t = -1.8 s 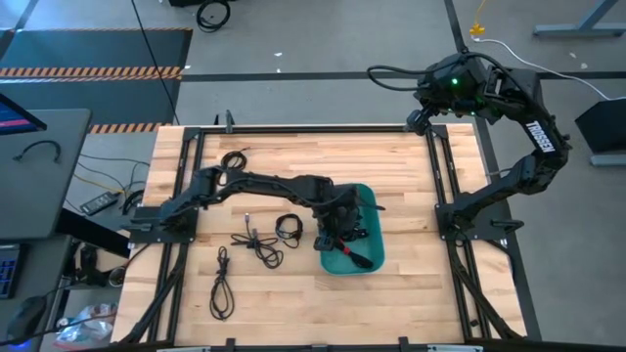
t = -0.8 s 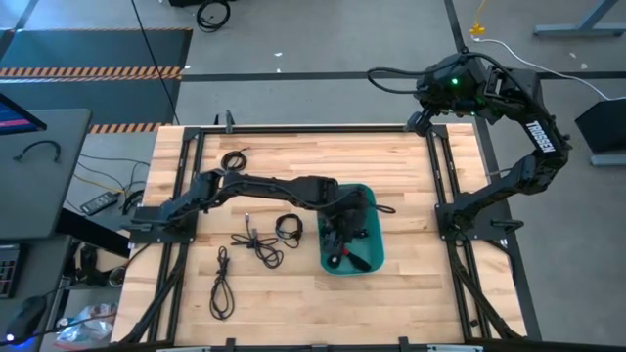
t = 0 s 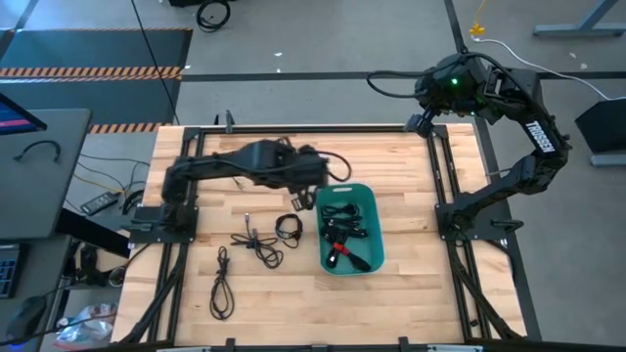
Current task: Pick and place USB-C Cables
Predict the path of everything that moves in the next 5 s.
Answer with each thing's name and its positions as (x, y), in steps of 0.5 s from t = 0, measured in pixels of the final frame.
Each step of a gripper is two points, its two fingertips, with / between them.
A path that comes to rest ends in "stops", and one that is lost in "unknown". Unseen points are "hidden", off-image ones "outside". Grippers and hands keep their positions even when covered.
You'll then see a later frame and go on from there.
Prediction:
coiled black cable with loose ends: (234, 164) (234, 164) (234, 164) (234, 164) hidden hidden (234, 164) (234, 164) (237, 164) (268, 157) (304, 175)
robot's left gripper: (298, 170)/(301, 177) (277, 149)/(282, 157) (235, 103)/(241, 109) (218, 130)/(224, 136) (237, 175)/(241, 179) (236, 168)/(240, 173) (228, 166)/(237, 174) (236, 167)/(243, 175) (239, 178)/(240, 178) (277, 155)/(278, 157) (301, 184)/(301, 186)

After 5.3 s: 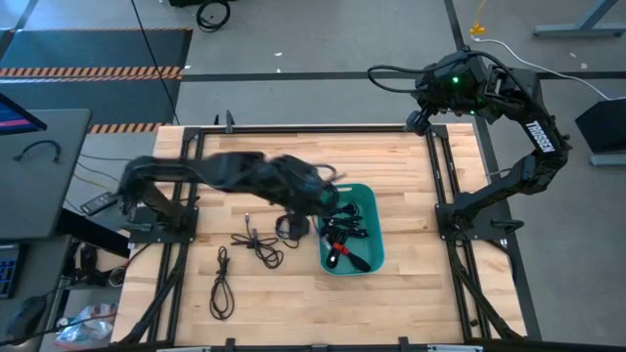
coiled black cable with loose ends: (327, 199) (333, 204) (339, 208) stops
robot's left gripper: (327, 210)/(327, 211) (345, 220)/(345, 222) (341, 225)/(341, 226) (339, 223)/(339, 225) (346, 211)/(349, 223) (322, 203)/(327, 216) (303, 220)/(306, 234) (280, 222)/(282, 234) (286, 228)/(288, 238) (287, 233)/(289, 243) (285, 235)/(286, 236)
robot's right gripper: (411, 95)/(412, 94) (411, 96)/(411, 95) (411, 96)/(411, 95) (411, 96)/(411, 95) (411, 96)/(411, 95) (411, 96)/(411, 95) (409, 97)/(410, 96) (406, 101)/(407, 100) (406, 101)/(407, 100) (399, 101)/(400, 100) (398, 102)/(398, 102)

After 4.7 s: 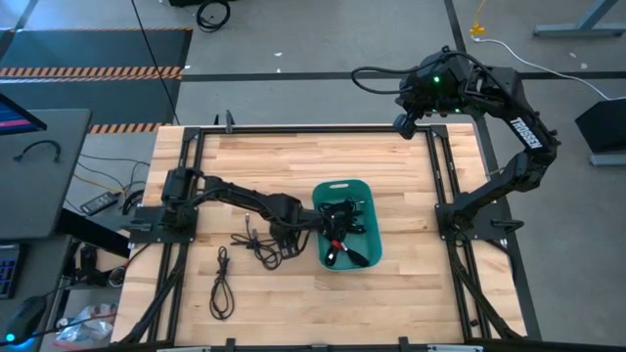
round coiled black cable: (283, 230) (280, 226) (278, 223) hidden hidden hidden (358, 250) stops
robot's left gripper: (283, 232)/(286, 242) (285, 233)/(285, 234) (299, 221)/(299, 222) (346, 211)/(346, 213) (360, 235)/(361, 236) (363, 249)/(363, 251) (357, 251)/(357, 252) (356, 251)/(357, 252) (360, 250)/(361, 256) (354, 222)/(356, 229) (294, 212)/(298, 221)

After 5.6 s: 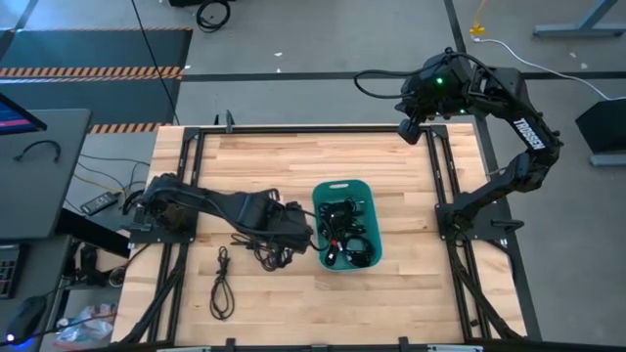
loosely knotted dark cable: (257, 246) (257, 246) (258, 247) (261, 247) (259, 248) (250, 248) (273, 234) (301, 221) (342, 222) (350, 237) (349, 242)
robot's left gripper: (280, 223)/(282, 234) (250, 229)/(252, 242) (267, 242)/(267, 255) (270, 249)/(271, 261) (271, 251)/(270, 262) (256, 249)/(255, 259) (271, 242)/(271, 244) (319, 211)/(319, 213) (359, 216)/(359, 218) (359, 235)/(360, 236) (355, 238)/(356, 240)

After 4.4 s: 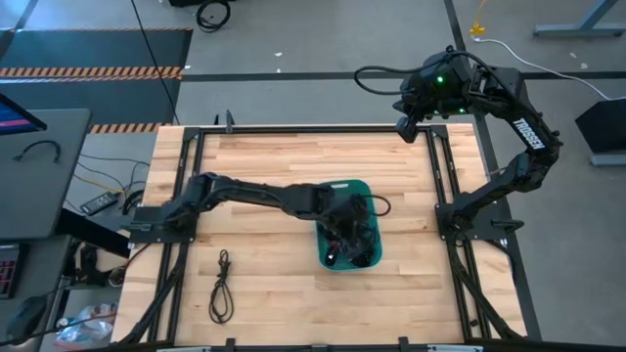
robot's left gripper: (360, 233)/(361, 235) (354, 238)/(355, 239) (351, 243)/(352, 244) (352, 239)/(354, 244) (356, 216)/(361, 229) (319, 210)/(323, 227) (284, 232)/(295, 248) (271, 250)/(280, 266) (248, 224)/(255, 238) (195, 249)/(207, 254) (220, 276)/(231, 278)
robot's right gripper: (393, 107)/(393, 107) (393, 108)/(394, 107) (393, 108)/(394, 107) (393, 108)/(394, 107) (395, 109)/(395, 109) (395, 109)/(395, 108) (394, 108)/(394, 108) (390, 115)/(391, 115) (384, 143)/(384, 143) (385, 134)/(385, 133) (383, 131)/(383, 131)

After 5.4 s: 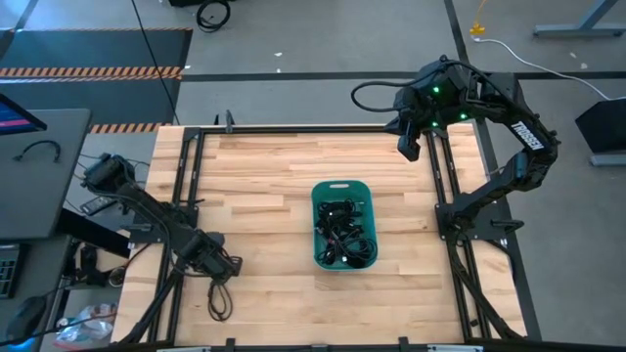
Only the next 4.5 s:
long bundled black cable: (220, 286) (235, 270) (253, 238) (271, 205) (289, 173) (291, 176) (293, 179) (302, 173) (314, 161) (324, 191)
robot's left gripper: (213, 271)/(223, 272) (242, 253)/(245, 253) (269, 179)/(272, 181) (286, 157)/(288, 160) (298, 162)/(300, 166) (300, 166)/(302, 169) (300, 163)/(303, 172) (300, 164)/(304, 183) (293, 161)/(295, 182) (286, 145)/(293, 165)
robot's right gripper: (383, 132)/(383, 131) (383, 132)/(383, 131) (359, 155)/(359, 154) (311, 165)/(311, 157) (290, 183)/(290, 169) (278, 189)/(275, 177) (280, 187)/(280, 186) (285, 170)/(285, 169) (311, 144)/(311, 144) (340, 193)/(340, 192)

